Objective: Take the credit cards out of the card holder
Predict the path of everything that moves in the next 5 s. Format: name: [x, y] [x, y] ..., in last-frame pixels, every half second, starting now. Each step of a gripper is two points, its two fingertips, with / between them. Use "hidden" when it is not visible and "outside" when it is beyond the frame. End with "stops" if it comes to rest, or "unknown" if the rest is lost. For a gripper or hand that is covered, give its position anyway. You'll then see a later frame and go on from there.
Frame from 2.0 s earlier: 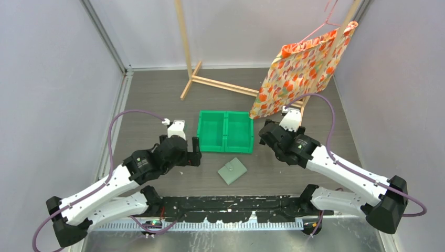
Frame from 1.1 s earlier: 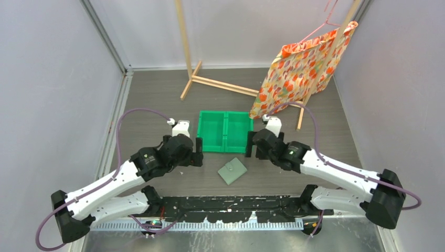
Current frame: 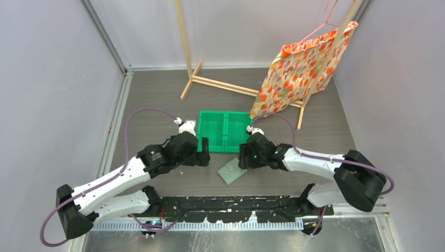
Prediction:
grey-green card holder: [232, 171] [230, 171] [230, 171] [230, 171] [234, 173] [236, 174] [239, 174] [245, 173] [241, 169] stops
robot's left gripper: [189, 155]/[209, 157] [198, 161]/[216, 164] [210, 160]/[225, 165] [220, 164]/[234, 169] [227, 172]/[239, 176] [227, 173]/[238, 176] [227, 173]/[237, 176] [223, 167]/[232, 170] [227, 169]/[237, 173] [231, 166]/[238, 169] [233, 165]/[236, 166]
robot's right gripper: [240, 165]/[252, 164] [239, 168]/[243, 167] [244, 160]/[257, 163] [251, 164]/[258, 171] [244, 169]/[251, 177] [238, 169]/[243, 175] [242, 171]/[244, 173] [247, 170]/[249, 172] [241, 167]/[243, 168] stops

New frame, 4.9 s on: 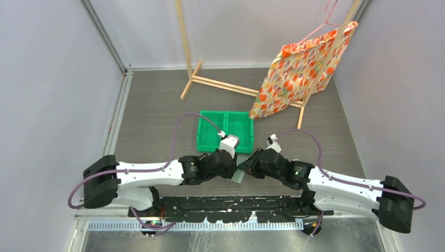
robot's left gripper: [233, 165]/[236, 167] [235, 165]/[236, 165] [234, 164]/[235, 164] [222, 163]/[223, 163] [212, 159]/[228, 166] [223, 164]/[235, 171] [227, 162]/[237, 168] [230, 163]/[236, 165] [232, 162]/[235, 164] stops

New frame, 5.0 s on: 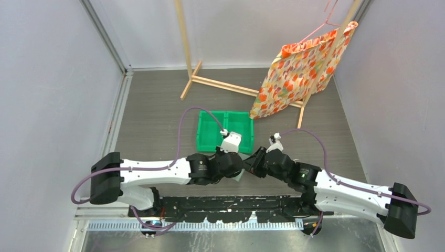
grey-green card holder: [238, 168] [236, 169] [235, 168] [229, 165] [228, 164] [228, 164] [228, 165] [225, 164] [224, 170] stops
robot's left gripper: [231, 160]/[231, 160] [212, 156]/[213, 156] [188, 158]/[205, 163] [201, 170]/[215, 174] [207, 166]/[217, 167] [213, 162]/[220, 162] [211, 159]/[215, 159] [214, 158]/[214, 158] [219, 160]/[220, 160] stops
robot's right gripper: [239, 164]/[241, 166] [239, 166]/[241, 168] [238, 165]/[239, 166] [230, 162]/[231, 163] [231, 161]/[232, 162] [231, 162]/[232, 162] [230, 162]/[231, 163] [231, 164]/[232, 164] [235, 165]/[245, 170] [234, 168]/[242, 173] [225, 165]/[228, 170]

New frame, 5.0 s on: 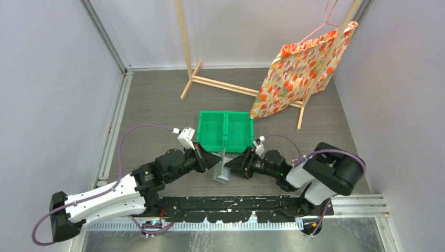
grey-green card holder: [222, 168] [225, 169] [232, 166] [232, 169] [230, 172] [228, 173] [225, 172] [225, 173] [224, 171] stops
robot's left gripper: [219, 157]/[220, 157] [218, 156]/[219, 156] [200, 165]/[212, 165] [197, 172]/[213, 172] [201, 172]/[218, 173] [204, 170]/[219, 171] [204, 173]/[218, 174] [208, 172]/[223, 174] [214, 171]/[215, 171] [213, 171]/[213, 171] [211, 171]/[211, 171]
robot's right gripper: [225, 165]/[228, 170] [223, 164]/[223, 164] [231, 161]/[231, 161] [234, 173]/[234, 173] [227, 170]/[227, 170] [220, 166]/[229, 168] [221, 168]/[221, 168] [215, 168]/[216, 168] [216, 164]/[222, 165] [231, 166]/[239, 169] [227, 167]/[233, 169]

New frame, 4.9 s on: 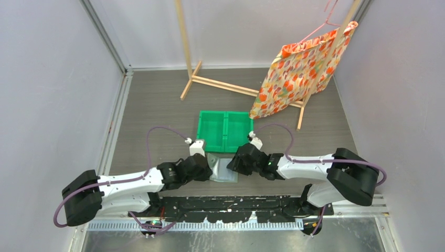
robot's right gripper: [228, 167]/[233, 169] [227, 168]/[229, 168] [222, 166]/[224, 166] [217, 168]/[221, 169] [222, 166]/[230, 168] [237, 168]/[237, 168] [236, 172]/[236, 172] [232, 170]/[233, 170] [231, 162]/[234, 162] [223, 163]/[230, 164] [225, 166]/[229, 166]

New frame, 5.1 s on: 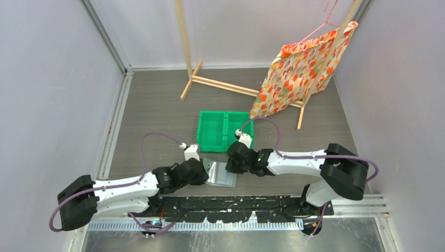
robot's left gripper: [207, 175]/[208, 175] [188, 171]/[201, 169] [212, 163]/[221, 163] [202, 174]/[207, 173] [208, 172]/[212, 171] [208, 172]/[213, 171] [206, 172]/[211, 172] [201, 171]/[206, 170] [196, 173]/[202, 172] [194, 173]/[206, 169] [192, 169]/[199, 167]
robot's right gripper: [227, 168]/[229, 168] [225, 168]/[226, 168] [225, 167]/[225, 167] [231, 169]/[231, 169] [230, 170]/[230, 170] [227, 171]/[227, 171] [225, 170]/[227, 170] [215, 171]/[217, 171] stops

